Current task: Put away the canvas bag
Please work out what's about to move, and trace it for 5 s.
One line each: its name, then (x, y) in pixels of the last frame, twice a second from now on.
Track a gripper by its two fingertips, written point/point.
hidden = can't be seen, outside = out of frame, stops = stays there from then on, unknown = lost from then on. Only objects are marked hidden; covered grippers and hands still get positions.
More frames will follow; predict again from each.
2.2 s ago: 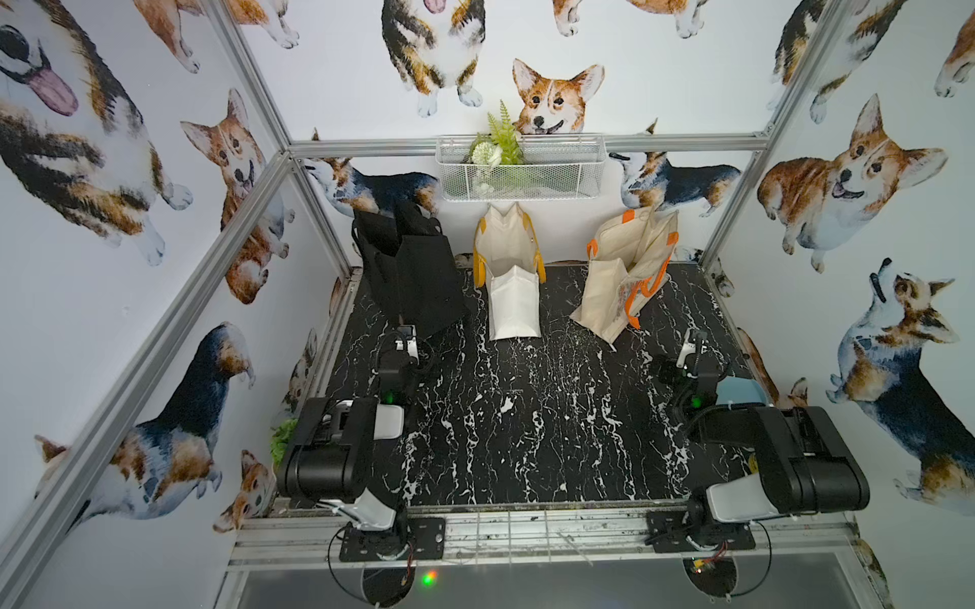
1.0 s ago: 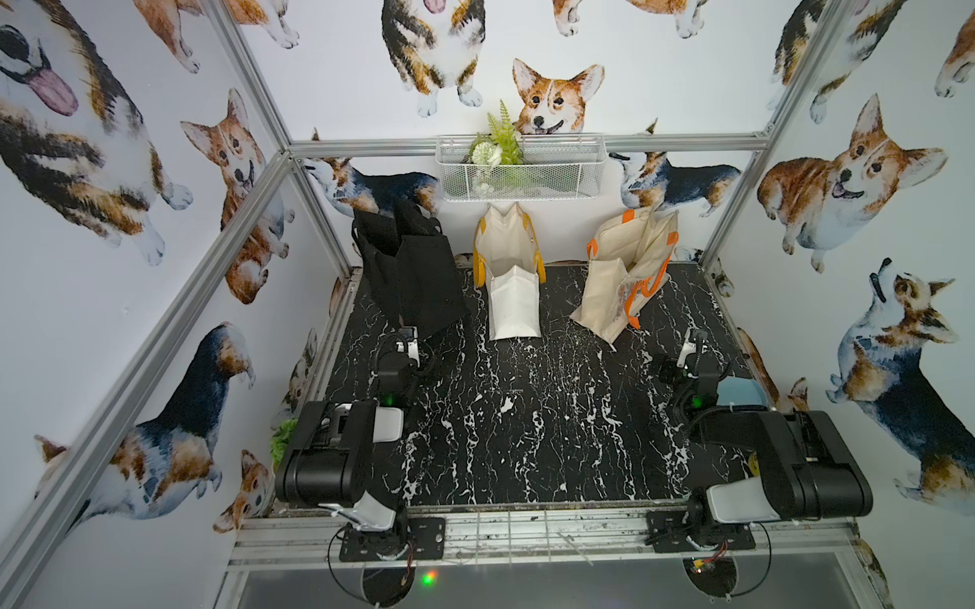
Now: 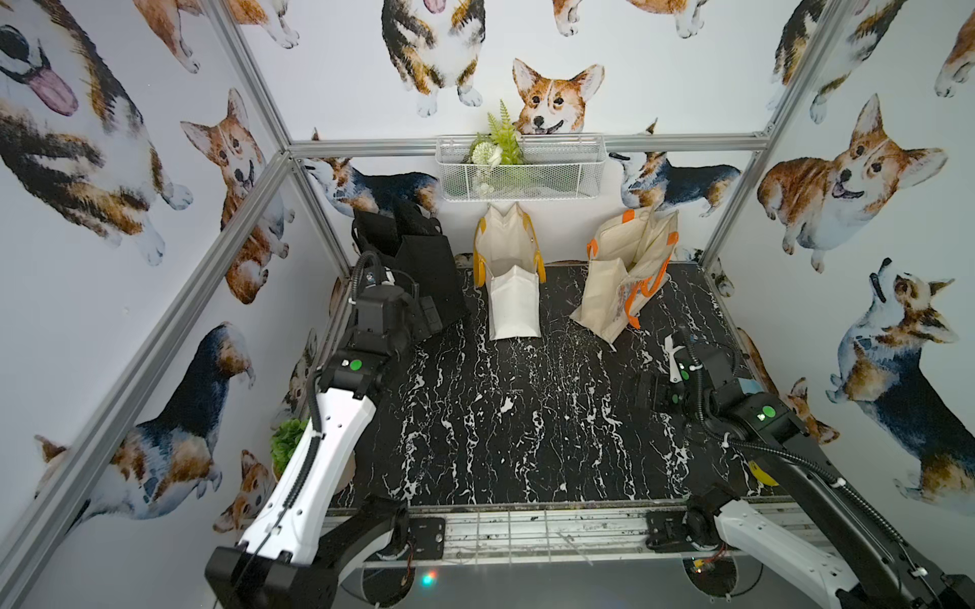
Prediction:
robot's left gripper: (388, 315)/(430, 302) (379, 295)/(419, 282) (392, 279)/(418, 272) (402, 292)/(403, 291) (395, 304)/(433, 298) (394, 280)/(430, 274) (406, 278)/(408, 277) (406, 307)/(406, 307) (411, 335)/(437, 334) (401, 293)/(434, 291) (395, 285)/(426, 283)
robot's right gripper: (631, 381)/(671, 386) (618, 384)/(654, 389) (617, 389)/(652, 396) (616, 376)/(650, 382) (617, 381)/(651, 387) (606, 389)/(641, 394) (603, 387)/(635, 393) (608, 367)/(641, 371) (607, 360)/(640, 363) (608, 374)/(642, 377) (603, 379)/(635, 383)

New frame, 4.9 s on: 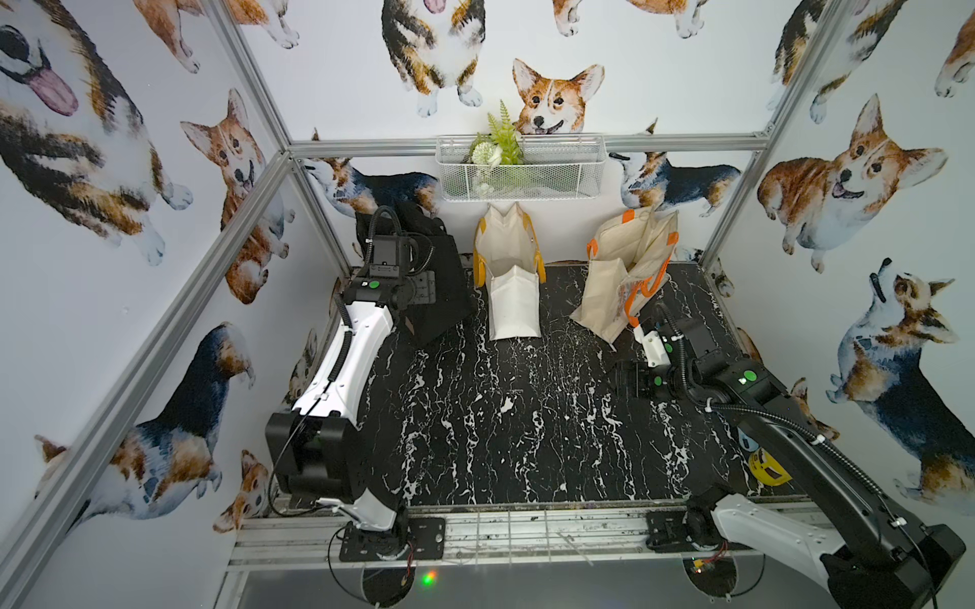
black canvas bag: (417, 274) (417, 273) (423, 289) (445, 333) (500, 375) (564, 402) (565, 413) stops
robot's left gripper: (397, 285)/(429, 283) (411, 281)/(412, 281) (407, 290)/(408, 290) (437, 344)/(437, 344) (536, 401)/(536, 401) (590, 415)/(590, 415) (520, 398)/(538, 410) (470, 412)/(496, 421) (480, 393)/(503, 396) (494, 381)/(517, 384) (494, 379)/(517, 382)
robot's right gripper: (603, 379)/(636, 383) (602, 384)/(633, 388) (603, 378)/(633, 383) (596, 341)/(628, 342) (619, 336)/(655, 336) (645, 328)/(684, 329) (612, 312)/(642, 313) (546, 321)/(572, 315) (525, 355)/(549, 341) (520, 368)/(544, 350) (525, 377)/(548, 357)

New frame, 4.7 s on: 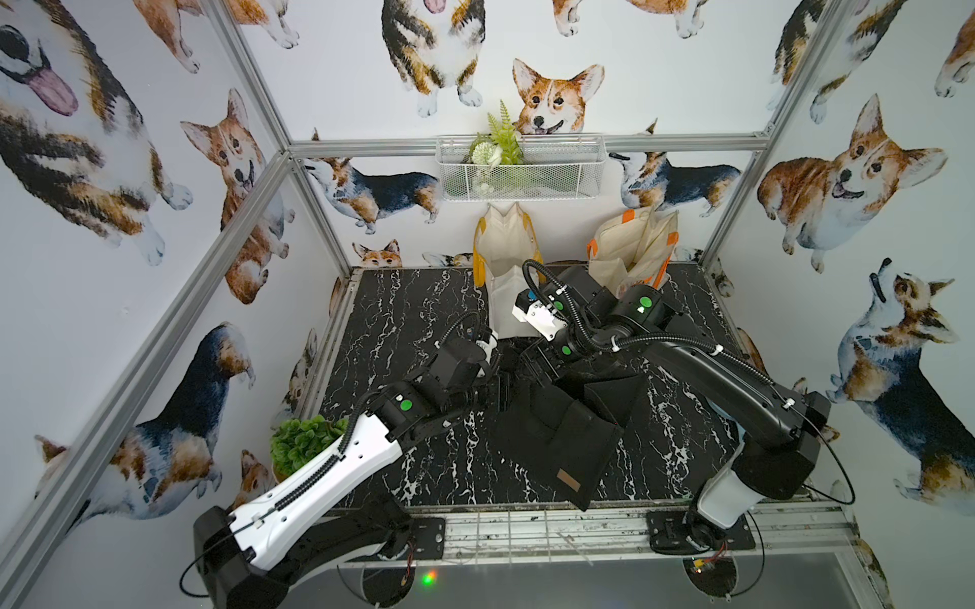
black canvas bag: (565, 413) (565, 414) (563, 417) (568, 436) (575, 457) (582, 478) (582, 479) (580, 476) (586, 477) (607, 465) (629, 451)
robot's left gripper: (495, 380)/(518, 383) (493, 379)/(516, 382) (488, 377)/(513, 380) (498, 375)/(519, 388) (539, 380)/(544, 406) (546, 406)/(547, 422) (543, 418)/(543, 419) (548, 431)/(548, 432) (549, 423)/(552, 436) (560, 424)/(561, 426) (558, 427)/(559, 431)
robot's right gripper: (519, 375)/(544, 355) (528, 377)/(551, 357) (532, 377)/(546, 365) (566, 388)/(569, 386) (581, 451)/(582, 448) (574, 408)/(575, 406) (581, 405)/(582, 402) (561, 421)/(567, 409) (559, 414)/(560, 411) (579, 376)/(580, 374) (597, 371)/(599, 368)

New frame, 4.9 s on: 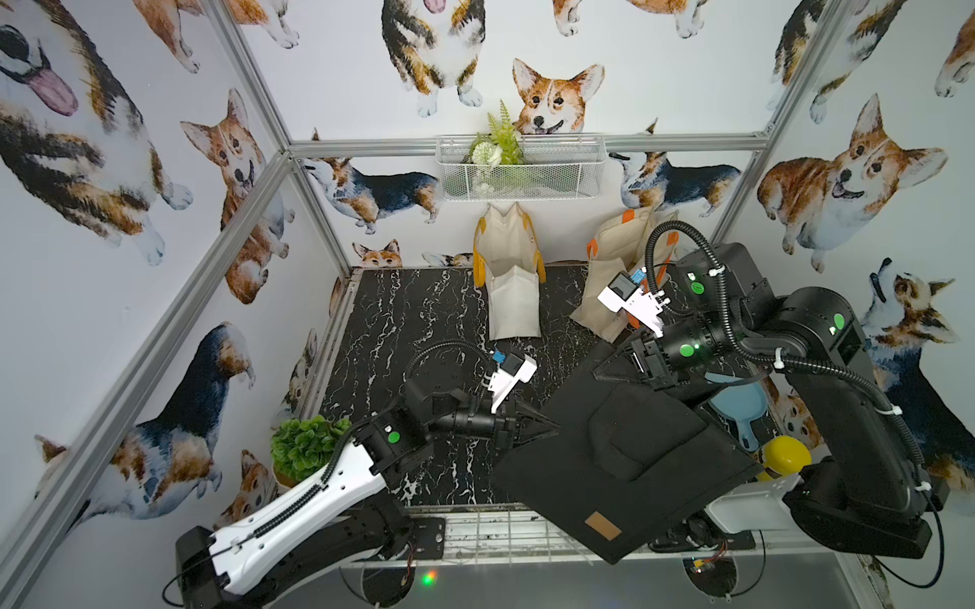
black canvas bag: (626, 452) (643, 446) (648, 434) (651, 421) (640, 431) (621, 456) (597, 480) (570, 466) (542, 443) (539, 451) (536, 459)
robot's left gripper: (558, 430)/(558, 430) (558, 435)/(559, 435) (559, 440)/(566, 457) (558, 458)/(558, 459) (544, 420)/(558, 452) (571, 416)/(581, 442) (576, 437)/(577, 438) (536, 416)/(536, 416) (527, 405)/(527, 405) (563, 432)/(563, 432) (538, 450)/(538, 451)
robot's right gripper: (595, 373)/(596, 370) (611, 370)/(613, 368) (617, 359)/(618, 357) (617, 349)/(618, 346) (618, 371)/(620, 369) (585, 414)/(585, 412) (572, 409)/(574, 404) (622, 436)/(633, 403) (660, 428)/(677, 407) (623, 391)/(644, 362) (609, 395)/(629, 368)

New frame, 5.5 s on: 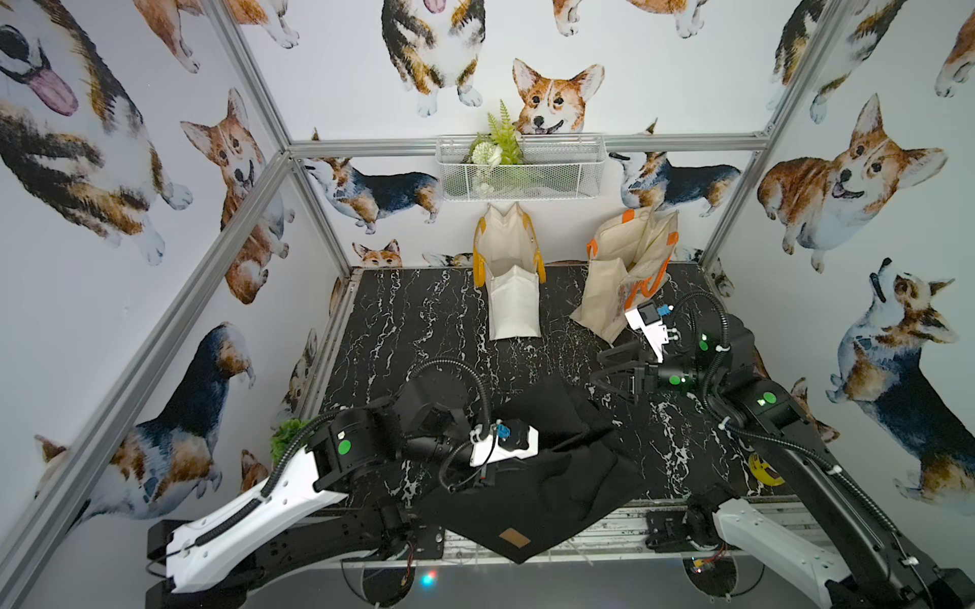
black canvas bag: (533, 467) (538, 463) (551, 470) (562, 480) (567, 484) (569, 487) (571, 490) (584, 491) (599, 492) (586, 514) (586, 509)
robot's left gripper: (529, 467)/(529, 468) (534, 468)/(534, 469) (544, 453)/(544, 453) (562, 454)/(562, 460) (573, 445)/(574, 454) (569, 454)/(569, 454) (575, 453)/(575, 454) (582, 447)/(582, 456) (573, 431)/(572, 452) (592, 428)/(589, 447) (575, 449)/(575, 455)
robot's right gripper: (593, 377)/(598, 358) (580, 371)/(572, 358) (590, 421)/(575, 399) (585, 447)/(571, 422) (589, 454)/(580, 427) (596, 459)/(589, 434) (590, 451)/(591, 432) (580, 434)/(580, 434) (604, 443)/(605, 440) (591, 452)/(591, 450) (586, 456)/(585, 452)

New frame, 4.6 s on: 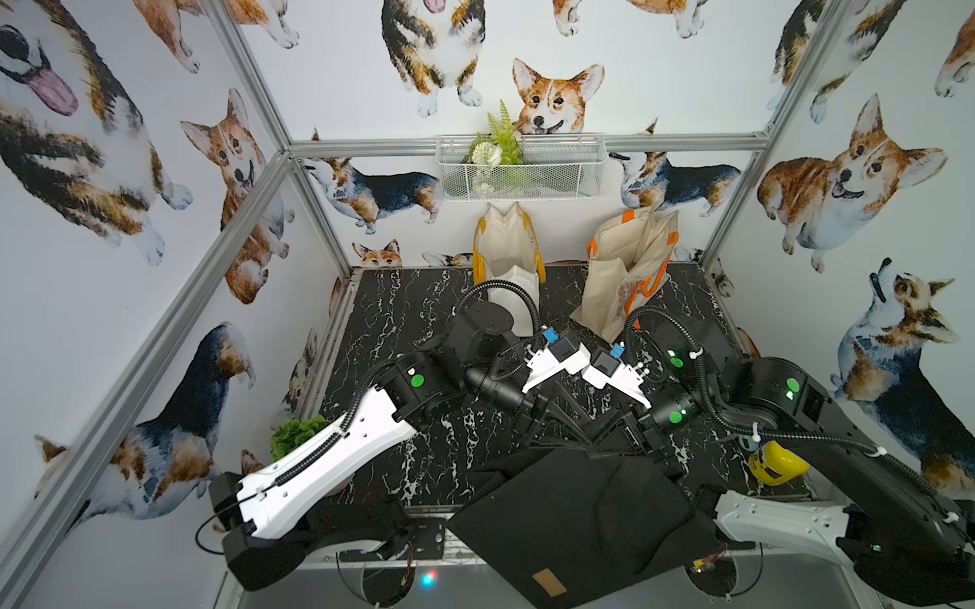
black canvas bag: (582, 518) (587, 507) (582, 480) (577, 453) (573, 426) (577, 434) (595, 453) (608, 465) (614, 448) (625, 433) (634, 431)
robot's left gripper: (591, 428)/(588, 447) (574, 452)/(574, 455) (576, 423)/(577, 424) (553, 398)/(553, 399) (562, 375)/(563, 376) (561, 388)/(562, 389) (581, 415)/(582, 416) (588, 408)/(591, 426) (593, 412)/(593, 414) (570, 434)/(571, 438) (555, 451)/(555, 451)
robot's right gripper: (588, 451)/(587, 449) (585, 447)/(585, 444) (586, 411)/(587, 408) (576, 366)/(582, 356) (574, 338)/(579, 332) (601, 391)/(603, 382) (611, 403)/(611, 395) (603, 415)/(603, 413) (608, 389)/(608, 386) (617, 366)/(618, 363) (625, 347)/(627, 344)

